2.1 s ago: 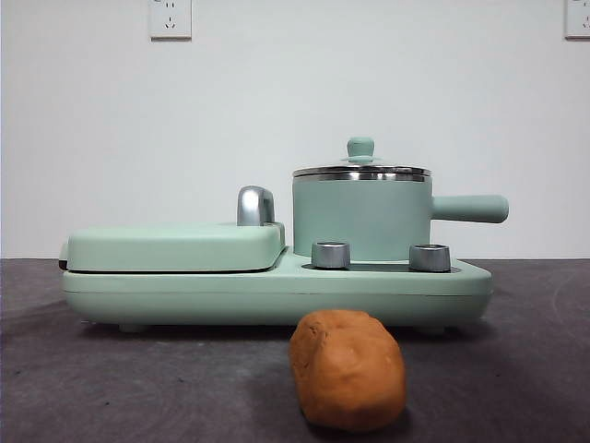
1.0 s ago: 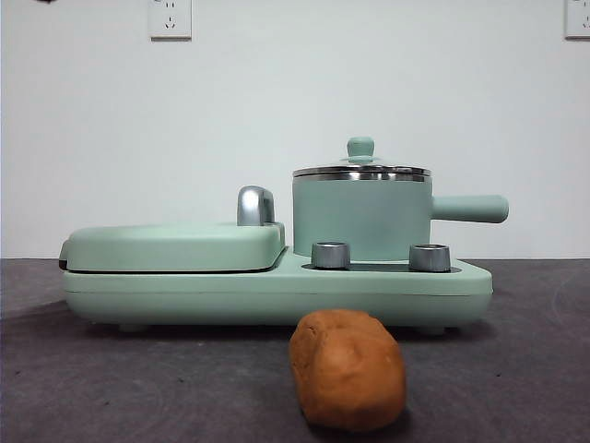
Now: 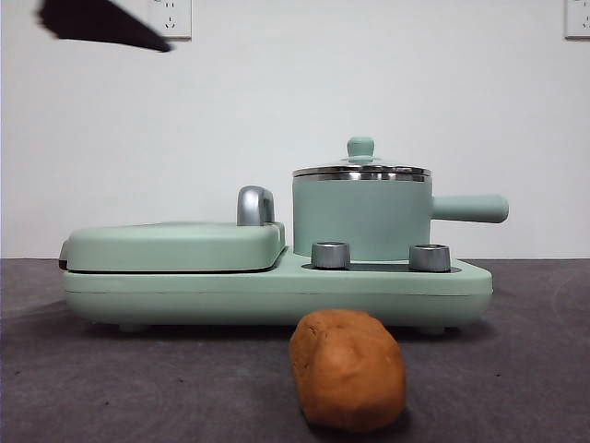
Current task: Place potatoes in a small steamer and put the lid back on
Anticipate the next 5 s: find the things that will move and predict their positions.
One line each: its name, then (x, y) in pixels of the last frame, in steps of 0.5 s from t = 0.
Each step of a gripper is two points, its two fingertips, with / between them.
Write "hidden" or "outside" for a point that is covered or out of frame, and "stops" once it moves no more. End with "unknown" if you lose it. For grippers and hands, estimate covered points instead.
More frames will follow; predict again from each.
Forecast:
glass pot lid with green knob: (361, 161) (361, 161) (361, 161) (361, 161) (362, 161) (360, 155) (323, 127) (240, 107) (210, 111) (207, 111) (202, 111)
orange-brown potato: (348, 370) (348, 370) (348, 370) (348, 370) (348, 370) (348, 370) (348, 370) (348, 370) (345, 355) (343, 235) (366, 148)
left gripper: (172, 49)/(216, 0) (279, 71)/(333, 10) (315, 131)/(372, 104) (338, 157)/(386, 145) (352, 156)/(386, 148) (350, 149)/(374, 146) (313, 115)/(338, 111) (229, 92)/(254, 91) (200, 97)/(223, 96) (198, 97)/(221, 96) (194, 98)/(218, 97)
right gripper: outside outside outside outside outside outside (462, 35)/(533, 46) (308, 209)/(414, 239) (284, 348)/(394, 346) (305, 240)/(378, 226) (340, 152)/(390, 149)

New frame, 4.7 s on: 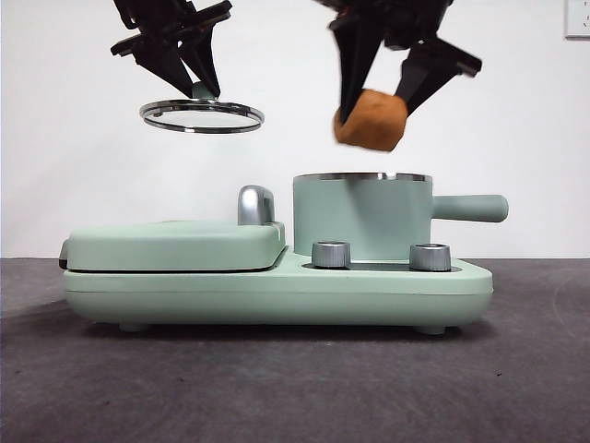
glass pot lid with green knob: (202, 111) (202, 112) (204, 112) (228, 112) (272, 105) (334, 104) (359, 132) (361, 148) (363, 161) stops
orange-brown potato: (371, 120) (361, 173) hidden hidden hidden hidden hidden hidden hidden hidden hidden
left gripper: (194, 98)/(218, 97) (194, 98)/(218, 97) (195, 98)/(219, 97) (217, 95)/(243, 95) (259, 86)/(287, 87) (319, 86)/(349, 85) (348, 121)/(374, 118) (351, 140)/(376, 137) (353, 155)/(378, 152) (343, 154)/(381, 147) (329, 153)/(385, 140)
right gripper: (342, 125)/(398, 120) (338, 175)/(384, 174) (344, 191)/(394, 192) outside outside outside outside outside outside outside outside

